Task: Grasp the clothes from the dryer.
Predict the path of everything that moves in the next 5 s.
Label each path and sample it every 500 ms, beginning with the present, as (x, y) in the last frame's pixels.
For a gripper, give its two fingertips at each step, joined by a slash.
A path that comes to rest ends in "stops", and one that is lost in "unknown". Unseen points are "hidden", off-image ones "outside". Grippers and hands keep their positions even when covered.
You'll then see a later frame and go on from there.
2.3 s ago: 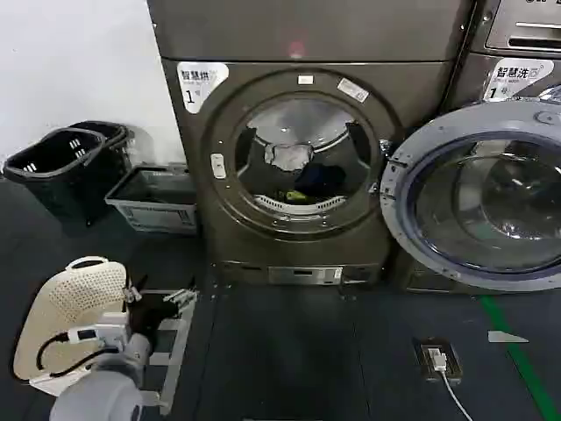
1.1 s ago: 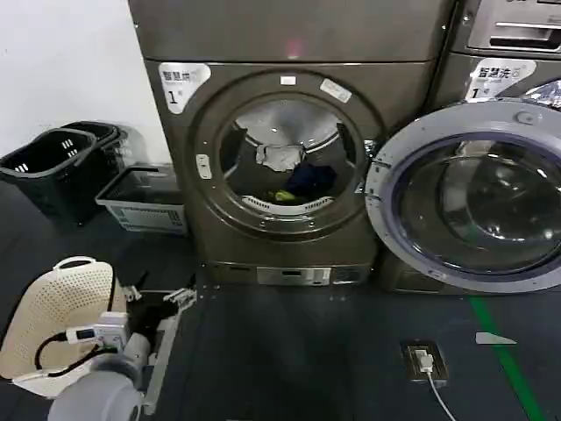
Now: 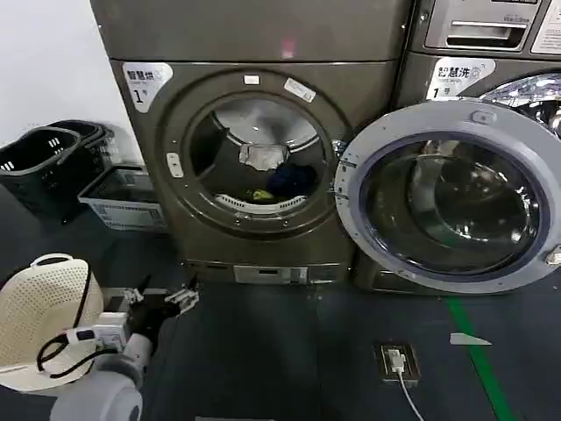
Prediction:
yellow-green cloth: (262, 196) (255, 196) (248, 196) (243, 197) (243, 204) (243, 212) (242, 219) (239, 228) (237, 240) (235, 252) (232, 265)
black two-finger gripper: (150, 275)/(196, 274) (151, 275)/(197, 274) (152, 275)/(198, 274) (153, 275)/(199, 274) (156, 275)/(202, 274) (159, 275)/(204, 275) stops

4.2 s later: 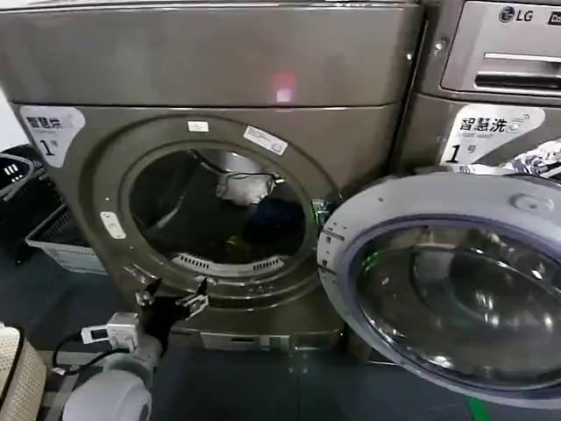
yellow-green cloth: (237, 245) (234, 257) (231, 270) (229, 281) (227, 285) (226, 289) (225, 290) (225, 290) (225, 290) (225, 290) hidden
black two-finger gripper: (161, 278)/(206, 278) (161, 277)/(205, 278) (160, 277)/(205, 277) (161, 274)/(205, 276) (168, 263)/(211, 268) (176, 252)/(216, 261) (196, 245)/(223, 268) (227, 246)/(231, 275) (236, 255)/(227, 283) (238, 265)/(225, 290) (235, 273)/(224, 291)

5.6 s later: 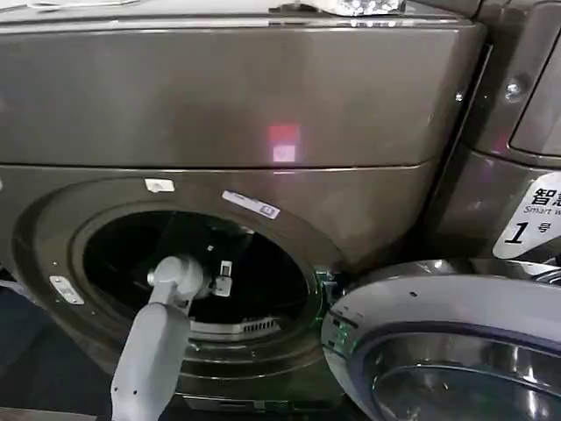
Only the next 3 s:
yellow-green cloth: hidden hidden (248, 275) (236, 259) (223, 252) stops
black two-finger gripper: (229, 282)/(226, 289) (229, 282)/(227, 288) (248, 253)/(250, 258) (227, 234)/(232, 237) (218, 226)/(223, 228) stops

